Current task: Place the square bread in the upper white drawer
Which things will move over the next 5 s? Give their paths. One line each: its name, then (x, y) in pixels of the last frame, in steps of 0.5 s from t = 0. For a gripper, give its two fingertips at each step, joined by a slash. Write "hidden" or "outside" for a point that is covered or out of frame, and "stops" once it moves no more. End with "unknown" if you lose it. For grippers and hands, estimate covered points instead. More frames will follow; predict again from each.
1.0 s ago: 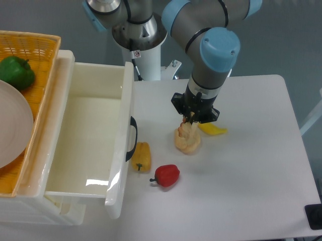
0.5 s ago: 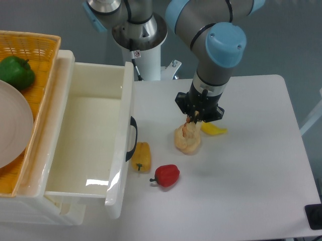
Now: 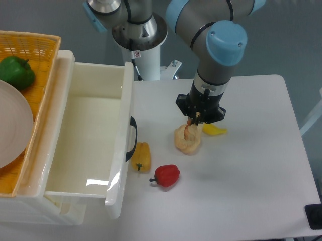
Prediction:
square bread slice: (192, 130) (192, 131) (194, 133) (186, 132) (173, 120) (149, 113) (127, 113) (114, 116) (106, 118) (104, 120) (100, 126)
gripper: (198, 124)/(196, 123) (198, 124)/(196, 123) (199, 126)/(197, 125) (191, 128)/(187, 128) (180, 117)/(176, 117) (154, 108)/(147, 108) (130, 110)/(119, 109) (120, 112)/(104, 110) (111, 117)/(93, 113) stops

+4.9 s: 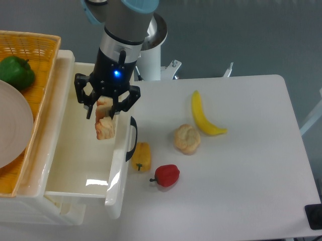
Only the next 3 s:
square bread slice: (105, 120) (84, 146) (63, 171) (54, 183) stops
gripper: (112, 118)/(91, 114) (111, 118)/(89, 113) (105, 119)/(83, 114) (141, 121)/(120, 118) (183, 119)/(162, 119) (198, 126)/(173, 127) (209, 128)/(178, 130)

